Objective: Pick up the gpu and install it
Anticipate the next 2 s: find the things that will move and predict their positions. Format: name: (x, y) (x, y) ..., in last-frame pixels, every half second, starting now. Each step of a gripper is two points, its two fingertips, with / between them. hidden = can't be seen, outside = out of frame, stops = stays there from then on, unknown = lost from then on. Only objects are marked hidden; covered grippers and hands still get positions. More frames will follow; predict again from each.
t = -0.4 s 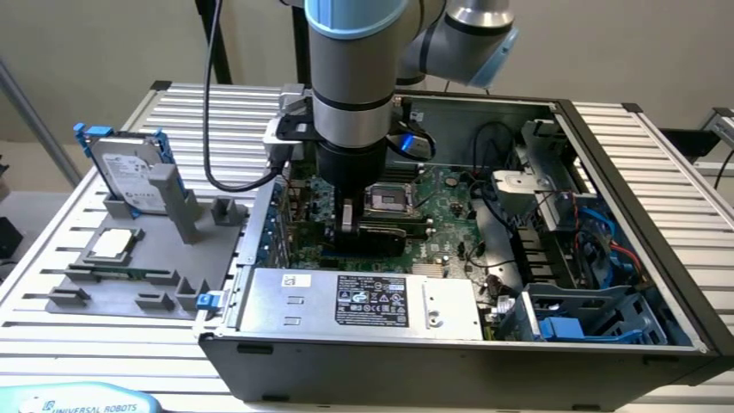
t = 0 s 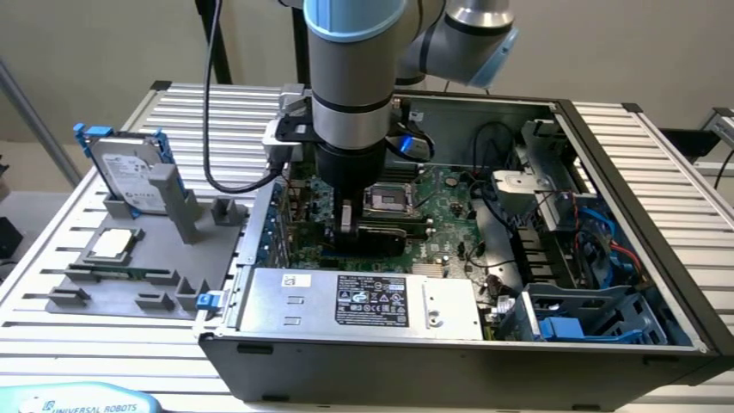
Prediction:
gripper: (348, 233)/(347, 246) (349, 226)/(348, 240) (350, 214)/(348, 228) (350, 211)/(349, 217) (350, 214)/(349, 214)

